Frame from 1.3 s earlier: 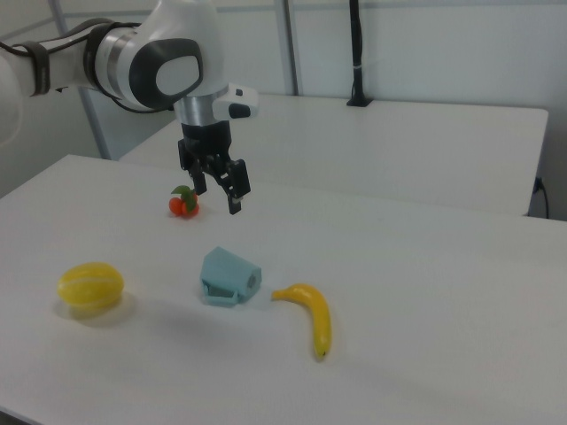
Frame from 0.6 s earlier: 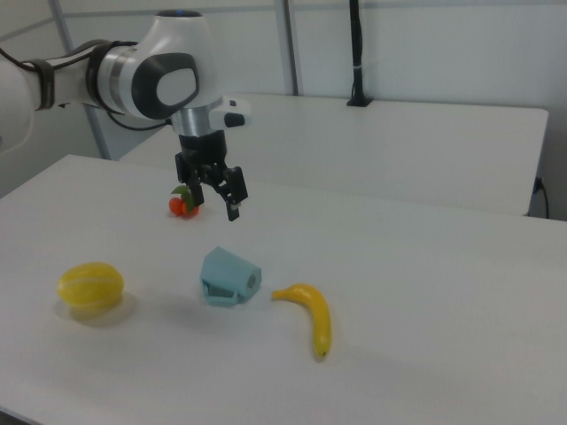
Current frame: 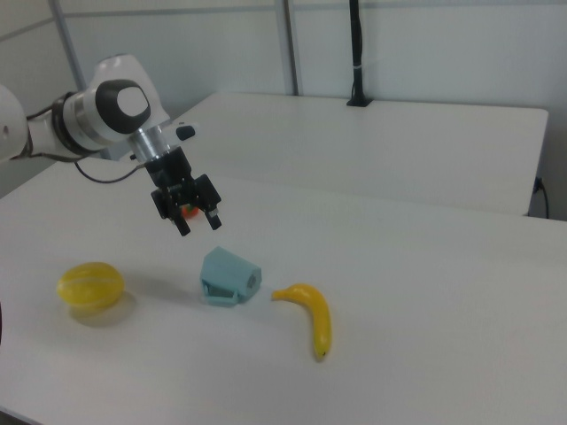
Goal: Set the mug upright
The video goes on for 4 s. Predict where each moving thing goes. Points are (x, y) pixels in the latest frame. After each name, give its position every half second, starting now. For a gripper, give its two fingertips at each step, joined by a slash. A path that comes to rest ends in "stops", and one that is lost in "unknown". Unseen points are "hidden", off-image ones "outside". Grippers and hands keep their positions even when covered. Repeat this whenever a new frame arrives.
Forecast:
light blue mug: (230, 275) (232, 277) (234, 278) (233, 276) (228, 269) (223, 262) (222, 256) (226, 252) (230, 247)
robot gripper: (185, 234)/(216, 228) (200, 255)/(226, 243) (210, 263)/(232, 252) (215, 259)/(234, 254) (217, 254)/(234, 251) (220, 248)/(235, 248) (221, 239)/(237, 243) (221, 225)/(243, 235) (221, 211)/(249, 226)

